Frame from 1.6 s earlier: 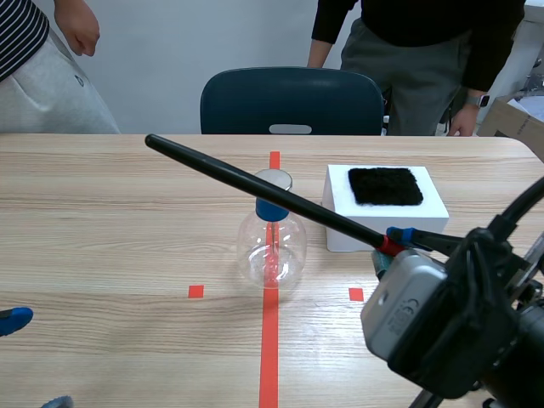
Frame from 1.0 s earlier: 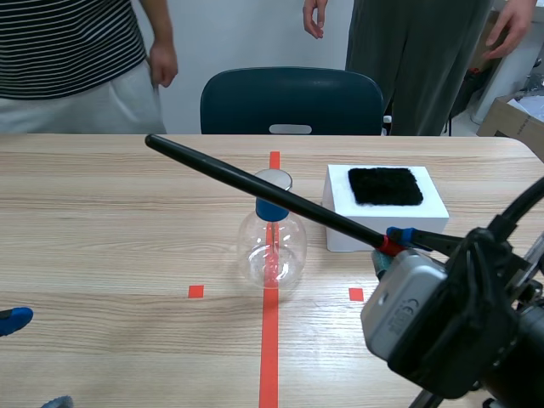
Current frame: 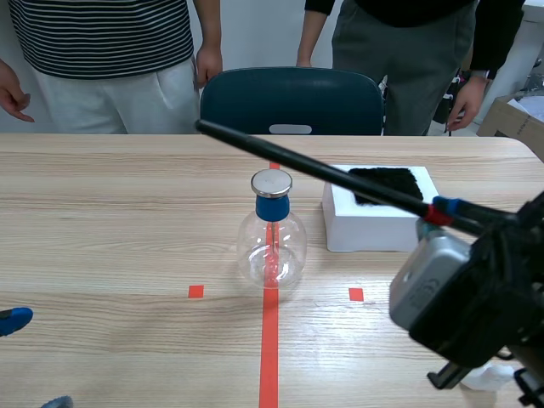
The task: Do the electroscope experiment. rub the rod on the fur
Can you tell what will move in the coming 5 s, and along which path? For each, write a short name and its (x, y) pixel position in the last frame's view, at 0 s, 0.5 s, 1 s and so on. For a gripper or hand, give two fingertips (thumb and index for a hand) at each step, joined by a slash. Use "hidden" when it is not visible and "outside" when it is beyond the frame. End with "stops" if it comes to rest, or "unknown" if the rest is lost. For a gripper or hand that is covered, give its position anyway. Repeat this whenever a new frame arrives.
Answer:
black rod with red band: (340, 178) (430, 101) (520, 25) (473, 114) (461, 136) (471, 143) (469, 142) (466, 144) (469, 143) (470, 145) (454, 150)
hand of person in striped shirt on the right: (201, 85)/(209, 87) (195, 95)/(204, 96) (189, 105)/(199, 105) (210, 73)/(218, 73) (248, 61)/(259, 68) (255, 71)/(266, 75) (181, 87)/(186, 101) (186, 94)/(190, 102) (106, 104)/(112, 113) (92, 98)/(96, 107) (182, 98)/(185, 105)
hand of person in black top on the left: (309, 78)/(304, 87) (309, 54)/(306, 63) (309, 30)/(308, 40) (307, 69)/(300, 75) (349, 42)/(346, 53) (437, 52)/(428, 64) (514, 38)/(505, 51) (426, 47)/(415, 54) (326, 30)/(321, 42) outside outside
hand of person in black top on the right: (449, 122)/(450, 130) (460, 84)/(459, 94) (472, 46)/(469, 58) (457, 102)/(460, 110) (487, 30)/(481, 43) (534, 27)/(537, 33) outside outside (468, 33)/(464, 46) (458, 38)/(459, 53) outside
robot's right gripper: (419, 220)/(428, 208) outside outside outside (520, 112)/(518, 104) (527, 119)/(524, 112) (523, 116)/(520, 109) (521, 121)/(518, 114) (521, 117)/(518, 109) (523, 122)/(521, 114) (508, 129)/(506, 121)

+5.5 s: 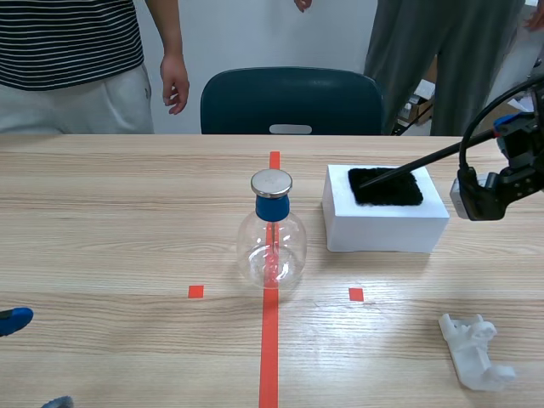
black rod with red band: (445, 152) (469, 154) (465, 154) (470, 153) (462, 153) (444, 153) (454, 156) (449, 161) (467, 166) (468, 169) (466, 160)
hand of person in striped shirt on the right: (167, 104)/(171, 113) (116, 100)/(125, 109) (76, 101)/(87, 114) outside outside outside outside outside outside outside outside
hand of person in black top on the left: (309, 5)/(303, 12) outside (391, 6)/(383, 13) (459, 18)/(450, 27) (418, 21)/(409, 29) (274, 13)/(265, 18) (327, 28)/(326, 42) (326, 43)/(321, 50) (411, 61)/(400, 72) outside (450, 17)/(442, 25)
hand of person in black top on the right: (526, 24)/(530, 31) outside outside (529, 43)/(524, 60) (504, 46)/(502, 60) (462, 51)/(465, 59) (387, 9)/(385, 24) (522, 38)/(525, 43) outside outside outside
robot's right gripper: (501, 132)/(500, 125) (514, 136)/(512, 128) (500, 140)/(498, 132) (522, 129)/(520, 121) (503, 136)/(502, 128) (502, 134)/(500, 126) (504, 139)/(502, 131) (507, 146)/(505, 138) (511, 155)/(510, 147) (528, 152)/(527, 144) outside

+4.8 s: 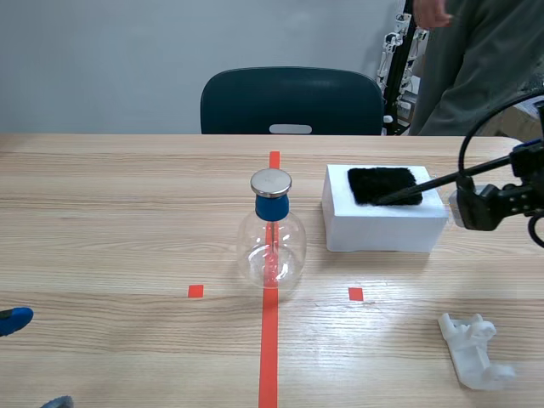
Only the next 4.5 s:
black rod with red band: (461, 174) (474, 138) (488, 102) (508, 42) (403, 181) (346, 211) (327, 219) stops
robot's right gripper: (525, 159)/(523, 150) (508, 177)/(508, 168) outside outside (502, 174)/(511, 160) (425, 213)/(431, 200) (436, 218)/(442, 205) stops

